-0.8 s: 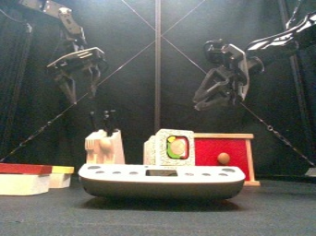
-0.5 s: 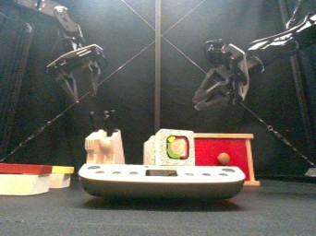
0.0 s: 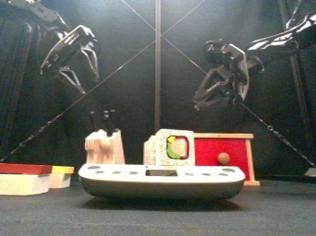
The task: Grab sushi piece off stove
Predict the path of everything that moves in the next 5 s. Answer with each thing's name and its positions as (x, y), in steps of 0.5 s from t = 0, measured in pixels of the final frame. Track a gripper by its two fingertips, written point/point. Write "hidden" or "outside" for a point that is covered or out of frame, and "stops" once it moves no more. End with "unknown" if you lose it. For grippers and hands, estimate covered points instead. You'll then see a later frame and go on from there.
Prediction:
robot's left gripper: (83, 86)/(98, 71) (88, 80)/(96, 63) (99, 71)/(102, 60) (105, 72)/(105, 59) (100, 82)/(96, 70) (90, 81)/(85, 70) (82, 82)/(78, 73) (82, 82)/(78, 73) (81, 84)/(77, 75) stops
robot's right gripper: (196, 92)/(200, 105) (196, 92)/(200, 105) (204, 87)/(210, 104) (211, 91)/(218, 109) (214, 87)/(221, 107) (195, 96)/(210, 113) (177, 109)/(197, 121) (163, 109)/(193, 123) (150, 120)/(181, 133) (144, 130)/(175, 141) (144, 136)/(172, 145)

